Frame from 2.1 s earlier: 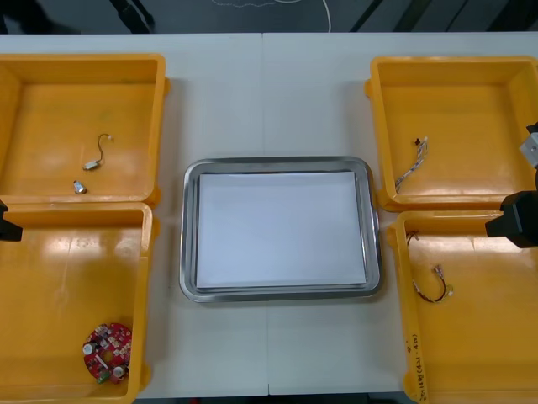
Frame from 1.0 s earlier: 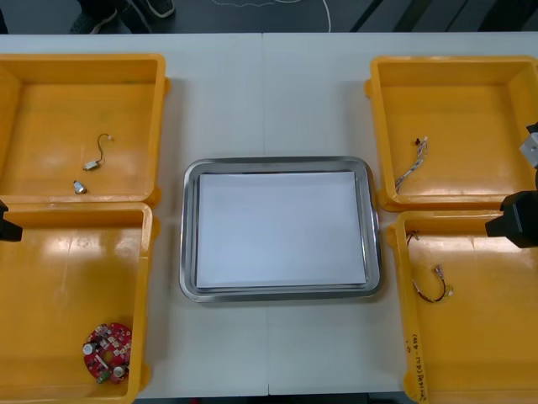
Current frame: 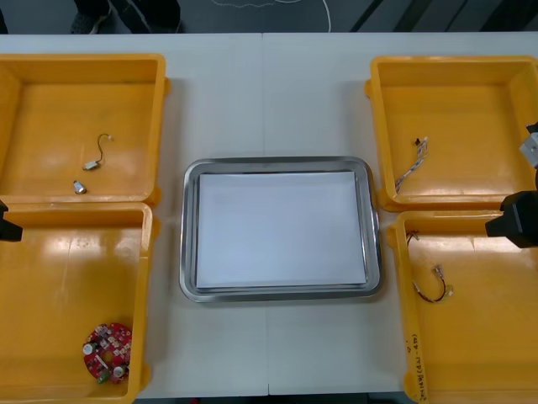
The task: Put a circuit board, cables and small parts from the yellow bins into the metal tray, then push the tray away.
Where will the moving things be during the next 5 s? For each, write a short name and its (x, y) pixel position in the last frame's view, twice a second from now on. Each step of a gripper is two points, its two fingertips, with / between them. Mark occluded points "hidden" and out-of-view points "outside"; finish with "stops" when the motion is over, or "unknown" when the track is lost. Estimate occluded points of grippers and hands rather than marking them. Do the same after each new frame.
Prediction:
robot's left gripper: (24, 235)/outside (24, 235)/outside (24, 235)/outside (24, 235)/outside (27, 257)/outside (49, 298)/(18, 296) (58, 325)/(33, 313) (69, 327)/(45, 314) (72, 331)/(49, 317) (85, 340)/(66, 322) (95, 347)/(76, 329)
robot's right gripper: (482, 232)/(512, 231) (482, 232)/(512, 231) (482, 232)/(512, 231) (482, 233)/(512, 231) (489, 244)/(520, 241) (478, 277)/(507, 272) (470, 264)/(498, 260) (450, 265)/(477, 264) (437, 268)/(463, 269) (430, 272)/(456, 271) (423, 274)/(449, 273)

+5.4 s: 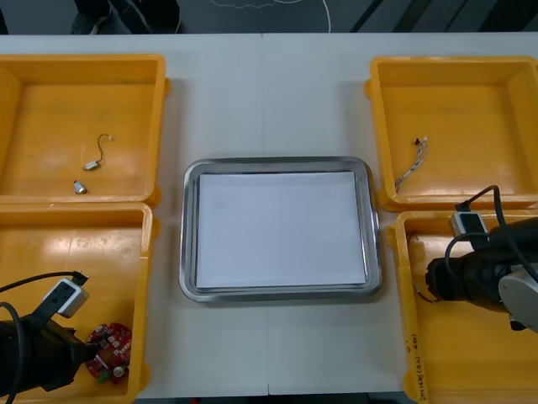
round red circuit board: (108, 353) (108, 353) (108, 352) (100, 343) (91, 332) (82, 323) (75, 315) (68, 308) stops
red and black cable: (425, 273) (425, 273) (425, 273) (442, 281) (464, 290) (477, 297) (479, 298) stops
robot's left gripper: (99, 348)/(79, 333) (100, 350)/(81, 334) (102, 352)/(85, 337) (98, 349)/(92, 343) (90, 345)/(84, 339) (61, 317)/(55, 312) (55, 306)/(48, 301) (63, 308)/(42, 294) (56, 297)/(34, 283) (64, 319)/(44, 303) (75, 325)/(55, 309)
robot's right gripper: (423, 280)/(449, 280) (429, 282)/(446, 282) (438, 281)/(438, 281) (438, 283)/(438, 283) (489, 288)/(489, 288) (515, 307)/(516, 307) (517, 305)/(519, 305) (500, 298)/(530, 297) (493, 298)/(519, 284) (488, 306)/(507, 285) (485, 333)/(501, 312)

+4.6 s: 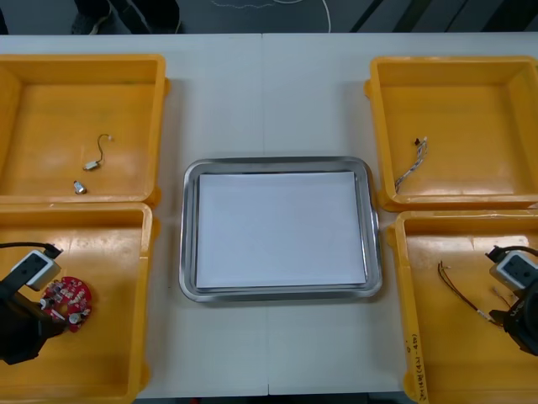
round red circuit board: (66, 305) (66, 305) (66, 305) (66, 305) (66, 305) (66, 305) (67, 303) (58, 290) (73, 258) (88, 227) (117, 209)
red and black cable: (482, 300) (482, 300) (482, 300) (482, 300) (482, 300) (481, 300) (483, 303) (488, 298) (481, 282) (474, 266) (463, 252)
robot's left gripper: (67, 324)/(47, 307) (75, 326)/(55, 309) (75, 326)/(55, 311) (79, 330)/(60, 315) (75, 332)/(56, 315) (77, 335)/(60, 319) (70, 329)/(67, 327) (62, 317)/(59, 314) (51, 295)/(48, 292) (61, 253)/(57, 251) (134, 232)/(130, 232)
robot's right gripper: (486, 314)/(504, 294) (485, 332)/(501, 311) (476, 327)/(493, 307) (465, 326)/(482, 307) (466, 327)/(483, 308) (471, 317)/(472, 315) (473, 320)/(474, 319) (483, 311)/(484, 310) (492, 302)/(493, 301) (479, 282)/(480, 281) (446, 264)/(447, 264)

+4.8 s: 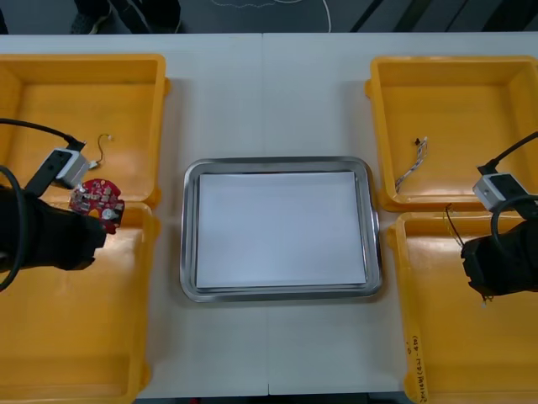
round red circuit board: (97, 208) (146, 210) (196, 212) (215, 225) (227, 240) (235, 247) stops
red and black cable: (470, 257) (453, 244) (436, 232) (434, 229) (434, 228) (436, 227) (436, 227) (437, 226) (437, 226) (432, 229) (398, 221)
robot's left gripper: (107, 240)/(103, 239) (171, 229)/(167, 228) (212, 245)/(208, 244) (216, 259)/(212, 258) (232, 270)/(228, 269) (242, 275)/(239, 274) (242, 274)/(238, 272) (246, 276)/(233, 271) (246, 270)/(220, 260) (213, 218)/(184, 212) (150, 175)/(120, 177)
robot's right gripper: (461, 270)/(462, 270) (431, 250)/(433, 250) (423, 241)/(424, 241) (423, 240)/(424, 240) (423, 240)/(425, 240) (425, 239)/(427, 239) (426, 238)/(427, 238) (427, 237)/(428, 237) (427, 237)/(428, 237) (425, 239)/(427, 239) (394, 238)/(396, 238)

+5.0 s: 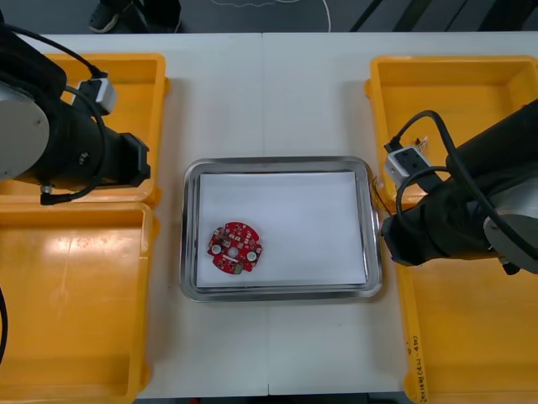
red and black cable: (398, 221) (340, 219) (319, 237) (309, 245) (304, 247) stops
small silver part with wire: hidden (97, 153) (97, 153) (97, 153) (97, 153) (97, 153) (97, 153) (97, 153) hidden (93, 154) (66, 120)
robot's left gripper: (150, 175)/(120, 177) (101, 175)/(72, 177) (91, 159)/(62, 164) (88, 151)/(61, 153) (93, 157)/(69, 154) (101, 157)/(77, 154) (114, 165)/(90, 162) (112, 164)/(88, 161) (104, 162)/(96, 162) (103, 161)/(97, 160) (78, 126)/(72, 125)
robot's right gripper: (394, 238)/(396, 238) (344, 228)/(344, 227) (324, 239)/(325, 238) (319, 247)/(319, 246) (310, 258)/(310, 257) (311, 268)/(312, 244) (314, 274)/(316, 247) (343, 230)/(351, 202) (400, 158)/(417, 134) (465, 137)/(489, 120) (474, 132)/(504, 127)

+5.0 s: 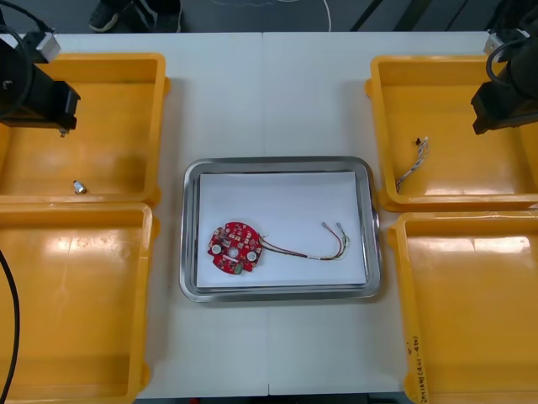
small silver part with wire: (66, 120) (76, 104) (134, 127) (192, 151) (219, 178) (220, 184) (223, 188) (224, 190) (223, 195) stops
white twisted cable: (414, 165) (414, 165) (414, 165) (414, 165) (414, 165) (414, 166) (415, 167) (419, 167) (447, 165) (454, 165) (455, 164)
robot's left gripper: (78, 126)/(72, 125) (90, 108)/(83, 108) (148, 130)/(142, 130) (204, 160)/(197, 161) (230, 185)/(223, 186) (227, 196)/(220, 196) (236, 197)/(229, 196) (239, 196)/(233, 195) (244, 202)/(224, 200) (247, 198)/(221, 195) (225, 167)/(196, 166)
robot's right gripper: (474, 132)/(504, 127) (450, 116)/(478, 121) (438, 120)/(462, 133) (423, 131)/(444, 146) (409, 145)/(429, 160) (409, 152)/(428, 167) (416, 160)/(418, 162) (420, 160)/(420, 160) (458, 153)/(458, 153) (472, 148)/(472, 148) (459, 150)/(481, 163)

